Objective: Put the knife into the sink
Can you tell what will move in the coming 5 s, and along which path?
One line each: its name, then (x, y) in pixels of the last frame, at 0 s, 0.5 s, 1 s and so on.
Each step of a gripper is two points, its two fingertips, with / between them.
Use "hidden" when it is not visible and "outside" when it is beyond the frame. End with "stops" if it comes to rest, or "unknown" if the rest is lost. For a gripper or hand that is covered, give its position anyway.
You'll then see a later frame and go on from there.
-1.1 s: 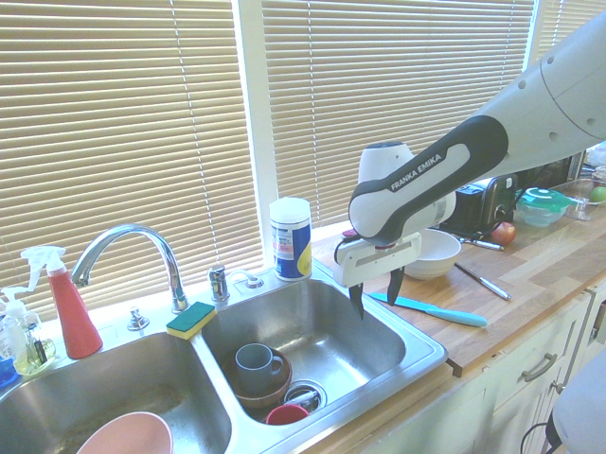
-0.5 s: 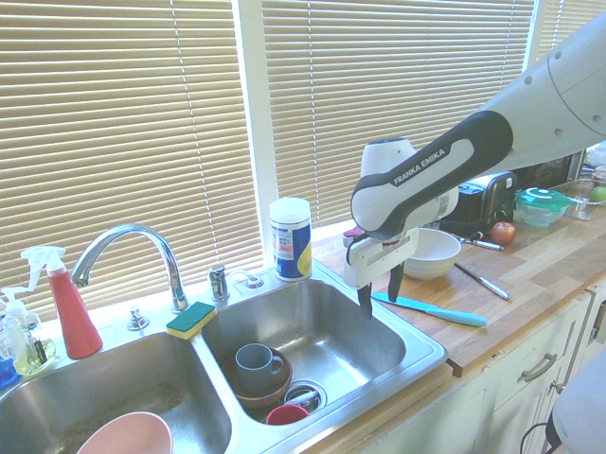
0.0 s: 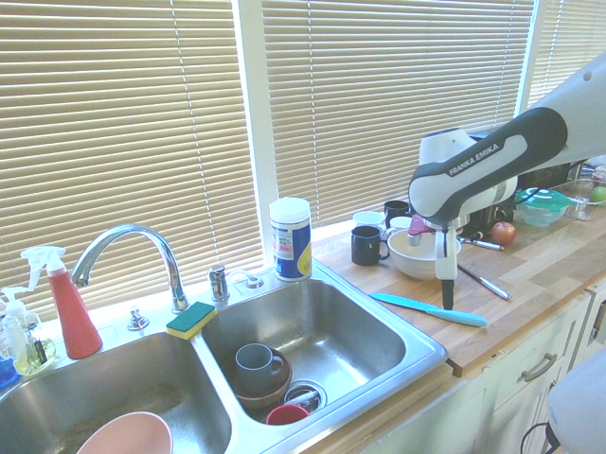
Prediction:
light blue knife: (429, 309) (429, 309) (429, 309) (429, 309) (429, 309) (429, 309) (429, 309) (431, 309) (429, 290) (406, 291) (377, 299)
robot gripper: (448, 310)/(447, 292) (454, 325)/(453, 306) (451, 330)/(452, 310) (444, 329)/(446, 310) (439, 328)/(442, 310) (440, 323)/(443, 310) (440, 319)/(444, 309) (441, 319)/(445, 310) (439, 299)/(443, 291) (413, 299)/(419, 291) (379, 306)/(387, 299)

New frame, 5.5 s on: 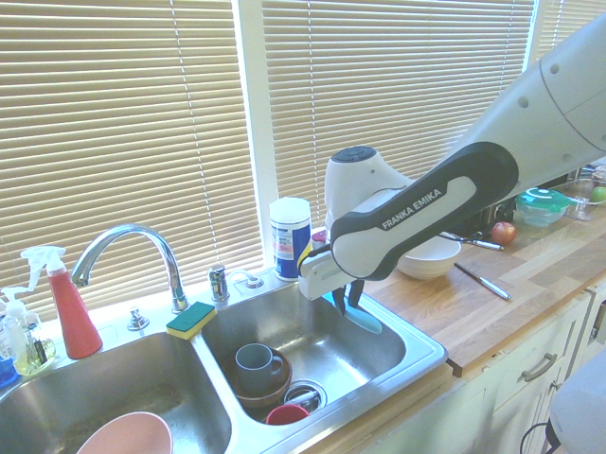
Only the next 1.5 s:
light blue knife: (346, 308) (329, 346) (325, 369) (324, 378)
robot gripper: (343, 314)/(353, 307) (325, 352)/(335, 345) (322, 375)/(332, 369) (323, 384)/(332, 379)

